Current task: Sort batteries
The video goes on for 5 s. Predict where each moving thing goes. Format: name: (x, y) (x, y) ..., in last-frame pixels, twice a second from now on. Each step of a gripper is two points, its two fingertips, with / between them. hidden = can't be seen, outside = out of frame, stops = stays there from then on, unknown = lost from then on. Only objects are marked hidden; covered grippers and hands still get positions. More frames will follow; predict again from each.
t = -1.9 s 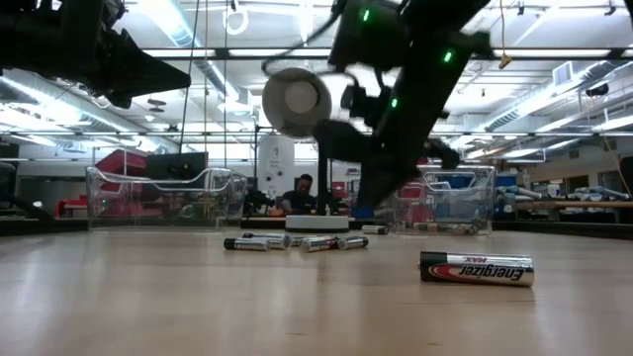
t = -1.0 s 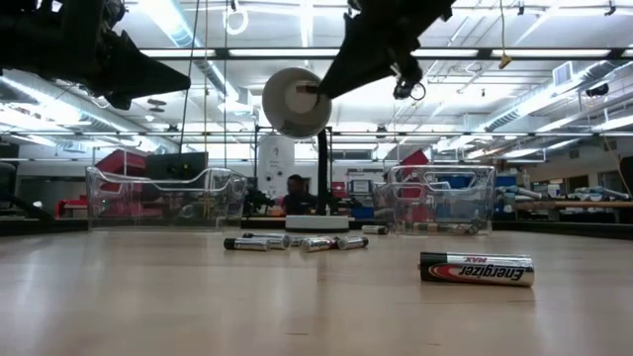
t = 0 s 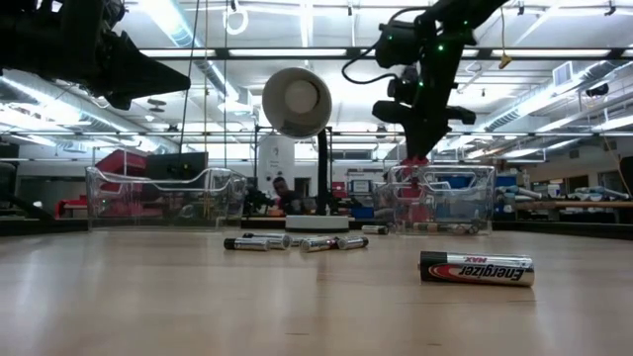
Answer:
black and copper battery: (414, 181) (424, 226) (426, 227) (426, 227) (426, 227) (426, 227) hidden hidden (426, 227) stops
silver Energizer battery: (477, 269) (477, 269) (477, 269) (477, 269) (477, 269) (469, 267) (428, 258) (365, 204) (270, 81) (252, 56) (253, 56)
robot's left gripper: (189, 84)/(189, 83) (188, 89)/(188, 88) (177, 104)/(175, 102) (178, 121)/(176, 120) (189, 92)/(187, 90) (190, 89)/(188, 87) (190, 89)/(188, 87) (185, 79)/(182, 76) (221, 76)/(214, 63) (254, 55)/(250, 41) (254, 50)/(253, 46)
robot's right gripper: (411, 158)/(418, 158) (372, 138)/(381, 139) (354, 112)/(354, 113) (420, 102)/(409, 113) (497, 127)/(456, 149) (529, 302)/(474, 280) (471, 297)/(457, 288) (358, 199)/(357, 197) (256, 66)/(257, 66) stops

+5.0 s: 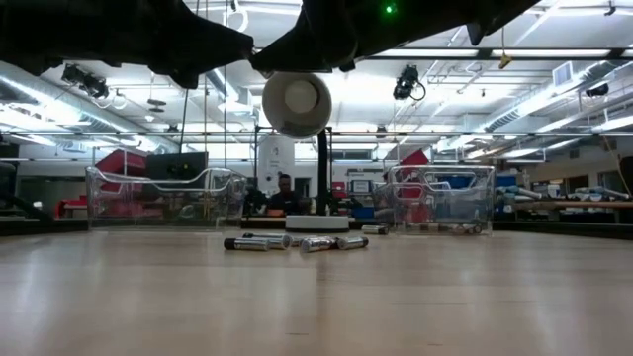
silver Energizer battery: (253, 56) (250, 49) (196, 90) (170, 123) (163, 153) (166, 169) (154, 190) (151, 219) (151, 224) stops
robot's left gripper: (254, 50)/(253, 46) (245, 38)/(245, 36) (193, 78)/(194, 78) (169, 114)/(170, 114) (157, 145)/(158, 145) (169, 149)/(170, 149) (148, 187)/(150, 188) (152, 189)/(159, 191) (191, 141)/(197, 140) (187, 86)/(174, 76) (209, 133)/(195, 129)
robot's right gripper: (257, 65)/(258, 65) (258, 63)/(270, 66) (286, 65)/(300, 69) (291, 79)/(303, 83) (291, 83)/(303, 87) (290, 87)/(301, 92) (289, 87)/(301, 92) (290, 87)/(301, 92) (286, 95)/(296, 101) (310, 130)/(315, 133) (345, 157)/(347, 159)

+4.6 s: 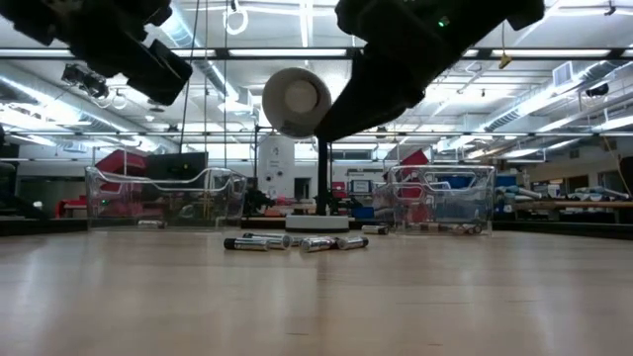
silver Energizer battery: (246, 244) (246, 244) (246, 244) (246, 244) (246, 244) (243, 244) (230, 173) (201, 151) (169, 145) (162, 177) (162, 205)
robot's left gripper: (181, 86)/(164, 75) (215, 150)/(202, 148) (235, 214)/(222, 219) (243, 244)/(234, 252) (235, 256)/(229, 261) (230, 256)/(229, 257) (219, 180)/(218, 180) (207, 113)/(207, 113) (161, 134)/(162, 134) (147, 148)/(150, 149) (169, 143)/(176, 142)
robot's right gripper: (318, 137)/(322, 139) (345, 157)/(347, 159) (345, 157)/(347, 159) (344, 156)/(346, 158) (342, 157)/(345, 158) (342, 157)/(345, 158) (340, 155)/(343, 157) (338, 154)/(341, 156) (330, 150)/(335, 152) stops

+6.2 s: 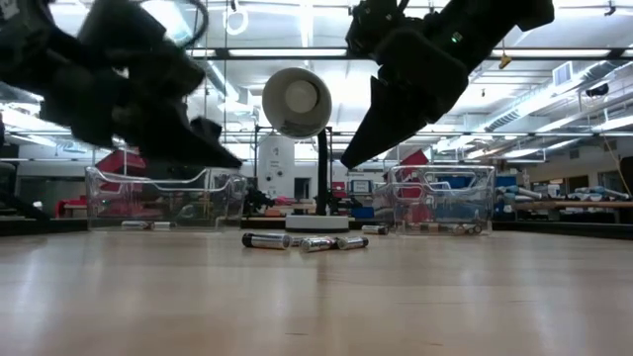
silver Energizer battery: (266, 240) (266, 240) (266, 240) (255, 242) (240, 191) (208, 123) (169, 144) (147, 171) (134, 201) (135, 208) (136, 208)
robot's left gripper: (240, 166)/(233, 165) (269, 217)/(256, 225) (269, 248)/(255, 260) (256, 263)/(253, 265) (239, 195)/(235, 194) (214, 115)/(214, 114) (154, 145)/(156, 145) (138, 165)/(141, 165) (123, 203)/(126, 204) (127, 203)/(132, 205) (126, 203)/(132, 205)
robot's right gripper: (346, 165)/(348, 165) (343, 163)/(346, 163) (342, 161)/(345, 162) (339, 159)/(342, 160) (339, 159)/(342, 160) (337, 157)/(340, 158) (322, 143)/(327, 146) (316, 138)/(322, 141) stops

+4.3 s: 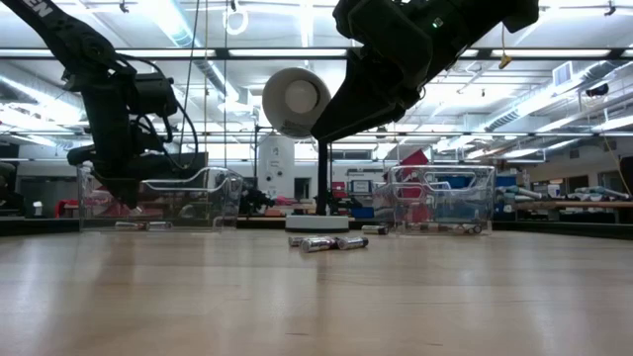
silver Energizer battery: (135, 208) (136, 208) (136, 208) (136, 208) (133, 214) (129, 224) stops
robot's left gripper: (126, 204)/(131, 206) (126, 203)/(132, 205) (127, 203)/(132, 205) (127, 203)/(132, 204) (126, 202)/(134, 205) (138, 190)/(147, 193) (186, 136)/(194, 135) (212, 60)/(207, 52) (219, 107)/(214, 107) (280, 174)/(283, 180) (293, 218)/(298, 224)
robot's right gripper: (315, 136)/(320, 140) (314, 135)/(319, 139) (314, 135)/(319, 139) (314, 135)/(319, 139) (314, 135)/(319, 139) (309, 129)/(315, 134) (309, 130)/(315, 133) (313, 127)/(317, 130) (306, 187)/(312, 184) (355, 106)/(357, 108) (368, 82)/(370, 86)

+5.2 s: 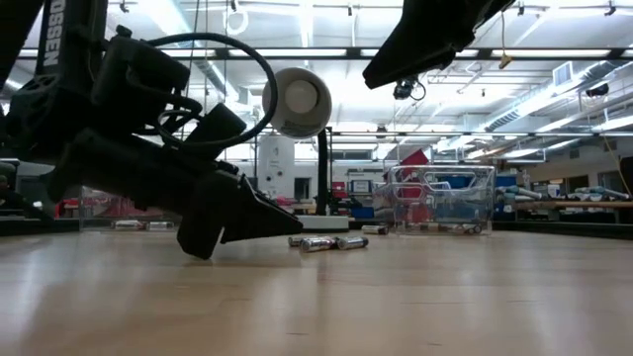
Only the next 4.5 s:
silver Energizer battery: (307, 241) (307, 241) (307, 241) (305, 241) (290, 182) (240, 93) (173, 106) (139, 143) (140, 171) (139, 187)
silver Energizer battery: (319, 244) (319, 244) (319, 244) (326, 245) (335, 246) stops
silver and black battery: (353, 243) (353, 243) (353, 243) (361, 244) (383, 245) (404, 246) (427, 248) (454, 249) (481, 251) (514, 252)
silver and black battery: (332, 242) (332, 242) (335, 242) (352, 243) (374, 244) (392, 245) (404, 245) (404, 245) (398, 245) (407, 245)
robot's left gripper: (295, 221)/(300, 227) (296, 237)/(300, 243) (292, 248)/(295, 253) (292, 249)/(293, 250) (296, 197)/(296, 197) (238, 64)/(238, 63) (139, 112)/(139, 112) (129, 133)/(130, 133) (138, 163)/(139, 163) (133, 182)/(134, 182)
robot's right gripper: (367, 81)/(370, 86) (367, 81)/(370, 86) (367, 81)/(370, 86) (367, 81)/(370, 86) (366, 82)/(370, 86) (391, 139)/(393, 142) (390, 143)/(392, 144) (385, 151)/(385, 150) (391, 163)/(390, 163) (388, 167)/(387, 166)

